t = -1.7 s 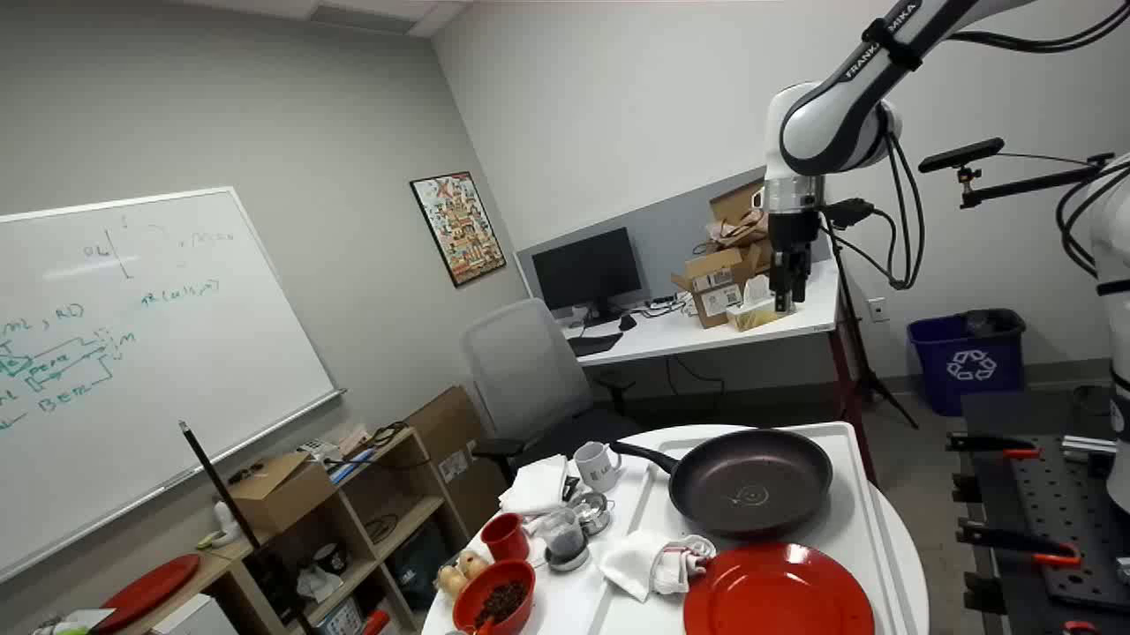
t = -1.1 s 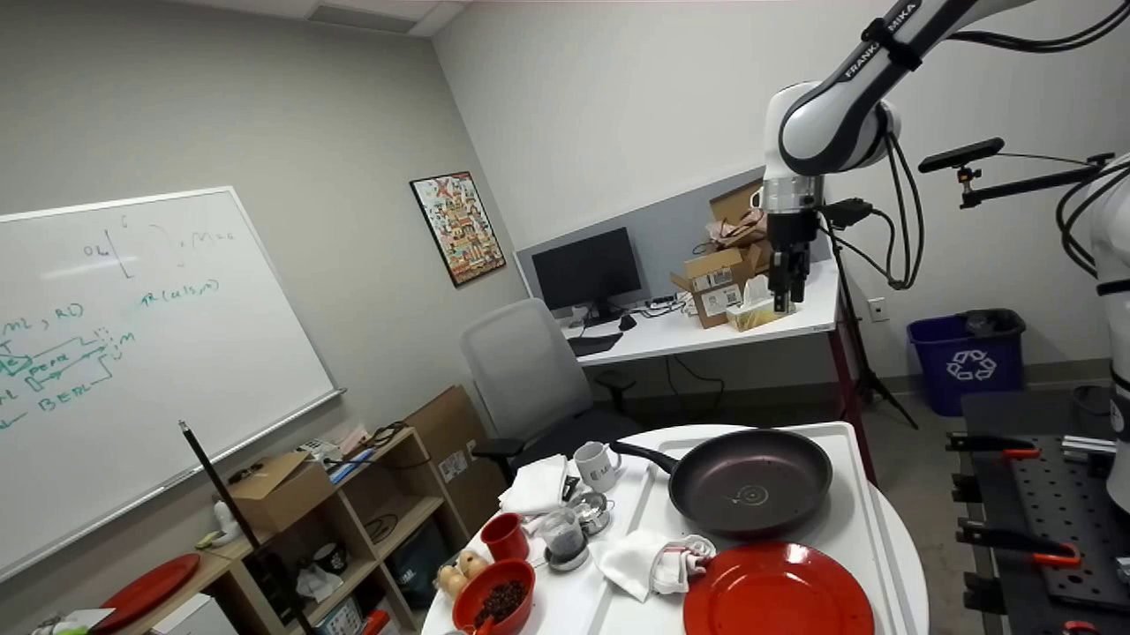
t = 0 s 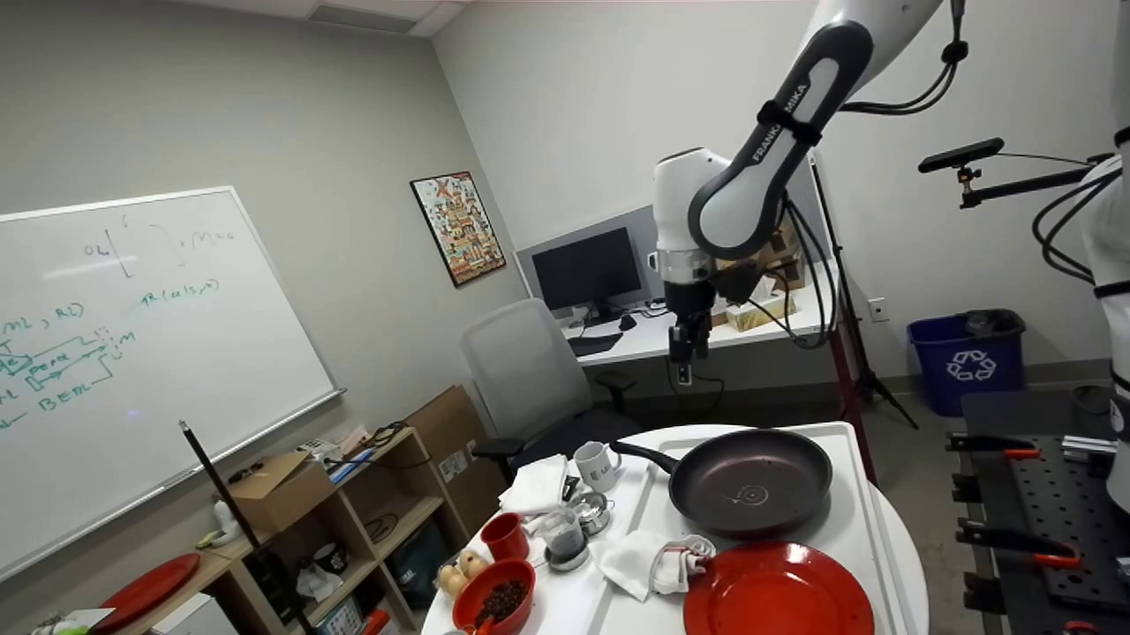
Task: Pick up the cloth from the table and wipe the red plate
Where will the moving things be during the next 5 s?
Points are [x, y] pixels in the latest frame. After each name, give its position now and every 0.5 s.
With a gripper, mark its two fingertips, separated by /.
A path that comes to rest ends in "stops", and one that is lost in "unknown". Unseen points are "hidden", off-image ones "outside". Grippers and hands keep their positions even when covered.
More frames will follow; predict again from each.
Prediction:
gripper: [700, 359]/[685, 383] [667, 388]/[649, 419] [654, 437]/[637, 471] [657, 471]/[644, 506] [664, 495]/[659, 532] [667, 506]/[664, 542] [665, 502]/[662, 537] [654, 512]/[654, 545] [656, 542]/[658, 576] [656, 561]/[657, 577] [650, 572]/[650, 579]

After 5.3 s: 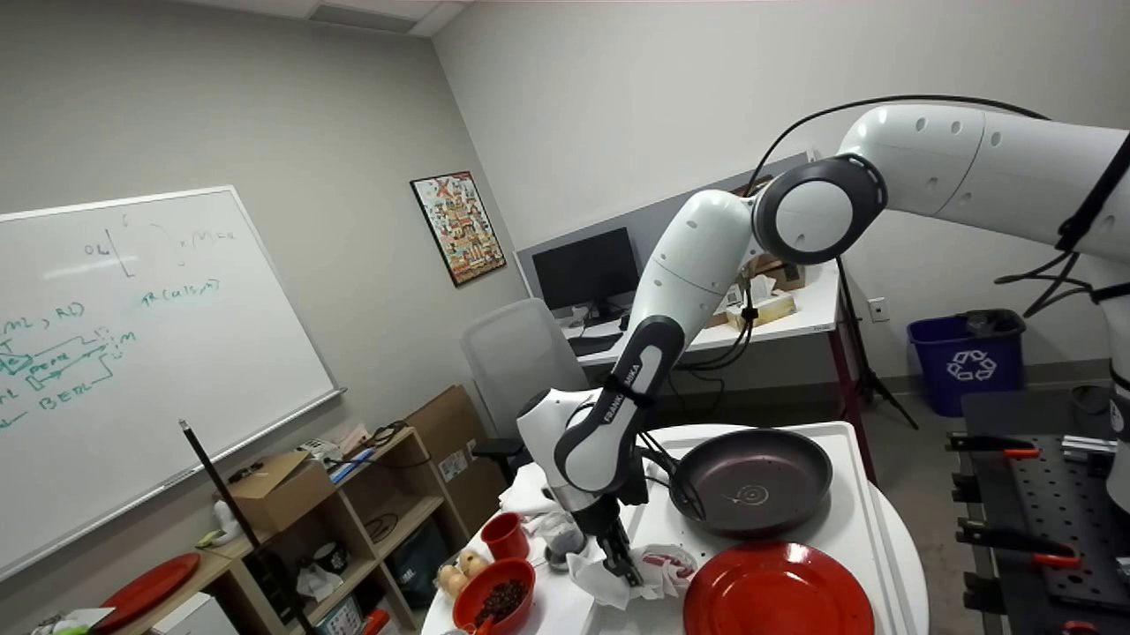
white cloth with red stripes: [634, 575] [649, 574] [713, 610] [756, 629] [769, 622] [768, 605] [773, 599] [780, 615] [787, 631] [765, 617] [767, 594]
gripper: [636, 574]/[637, 581] [648, 570]/[649, 578] [704, 607]/[706, 617] outside outside [765, 606]/[762, 615] [770, 602]/[767, 611] outside outside [769, 632]/outside [759, 602]/[756, 610]

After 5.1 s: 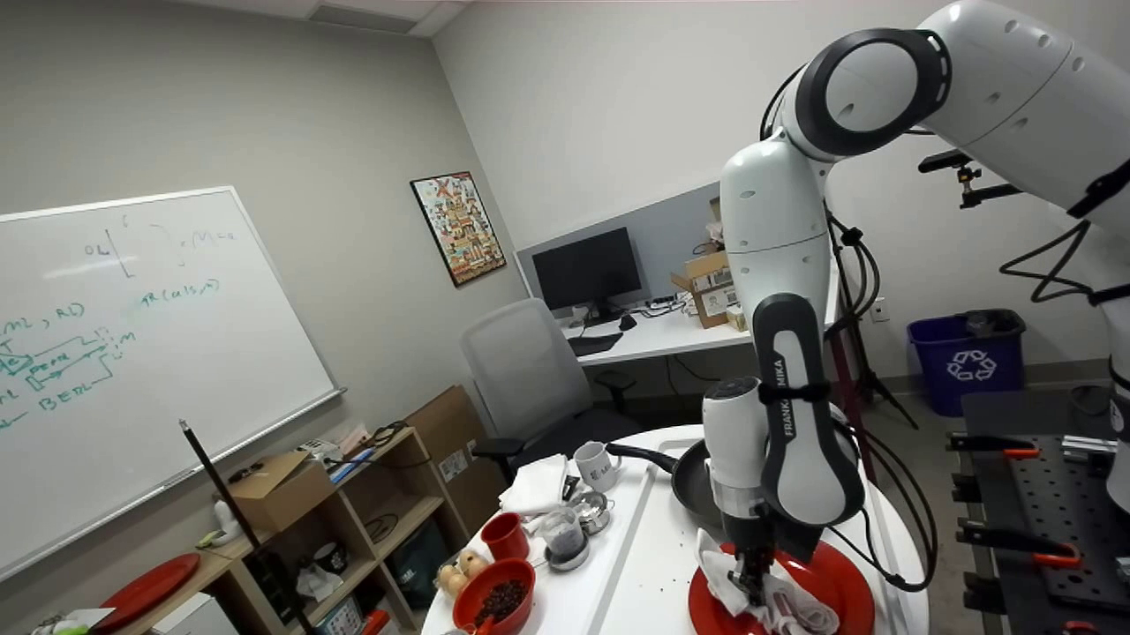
white cloth with red stripes: [768, 591] [775, 588] [778, 615] [792, 629] [809, 631] [771, 625] [745, 621] [727, 616] [708, 609] [690, 598] [680, 581]
red plate: [782, 594] [785, 600] [793, 616] [795, 619] [792, 616] [772, 606] [757, 603] [752, 601] [752, 601] [746, 599] [741, 598]
gripper: [759, 598]/[755, 606] [767, 584]/[762, 591] [781, 631]/outside outside outside outside outside [728, 631]/outside [701, 613]/[704, 623] [685, 606]/[687, 615] [669, 577]/[670, 585]

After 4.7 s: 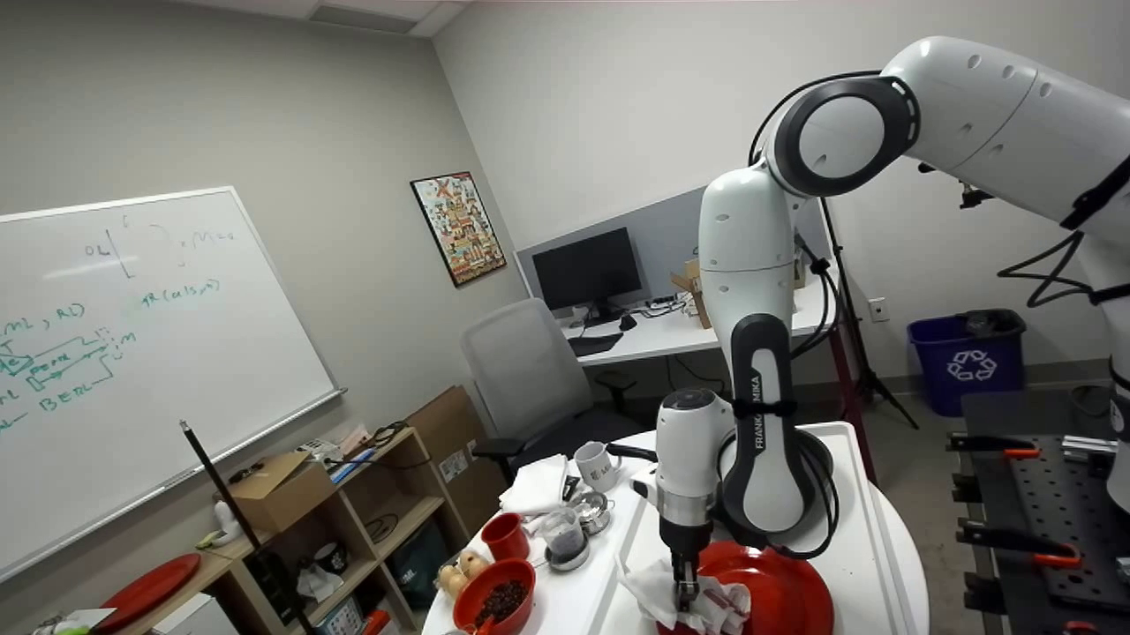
white cloth with red stripes: [685, 594] [677, 575] [676, 588] [675, 616] [656, 632] [622, 622] [610, 607] [606, 586] [604, 553] [617, 528] [642, 528]
gripper: [679, 600]/[681, 609] [668, 571]/[668, 580] [669, 591]/[671, 600] [669, 633]/outside outside outside [598, 608]/[602, 618] [602, 590]/[604, 599] [594, 553]/[593, 561] [607, 525]/[604, 530] [636, 530]/[632, 535]

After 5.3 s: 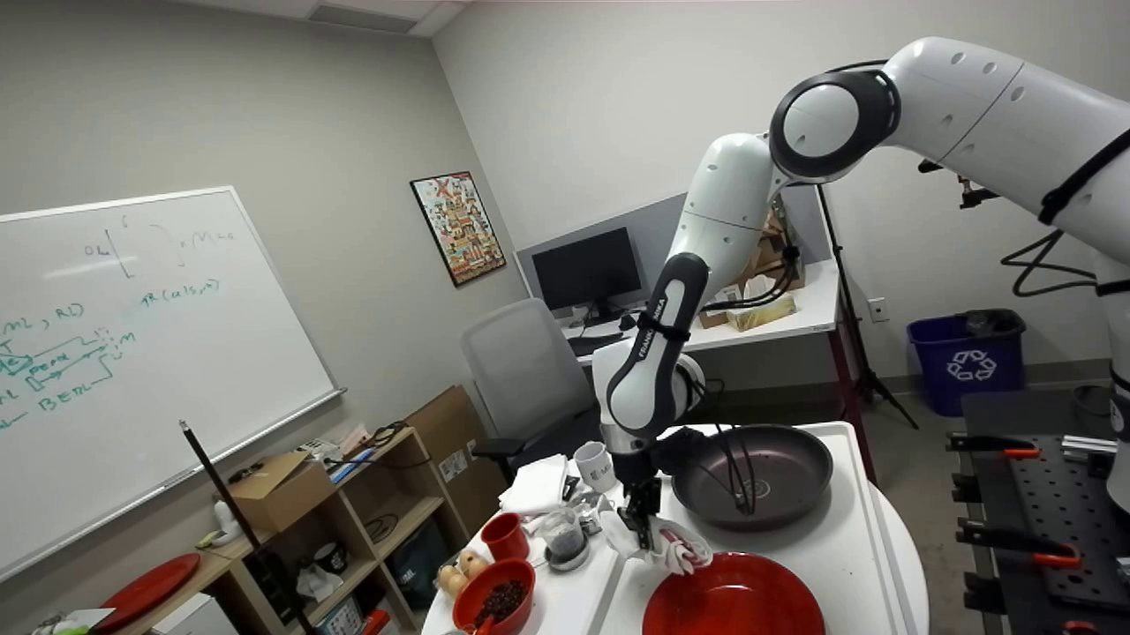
gripper: [650, 542]/[646, 547] [664, 543]/[660, 549] [673, 539]/[668, 544] [666, 526]/[661, 531] [652, 520]/[647, 525] [648, 536]/[643, 541] [652, 551]/[647, 557] [653, 555]/[648, 561] [658, 555]/[646, 569] [670, 551]/[645, 578] [666, 549]/[641, 578]

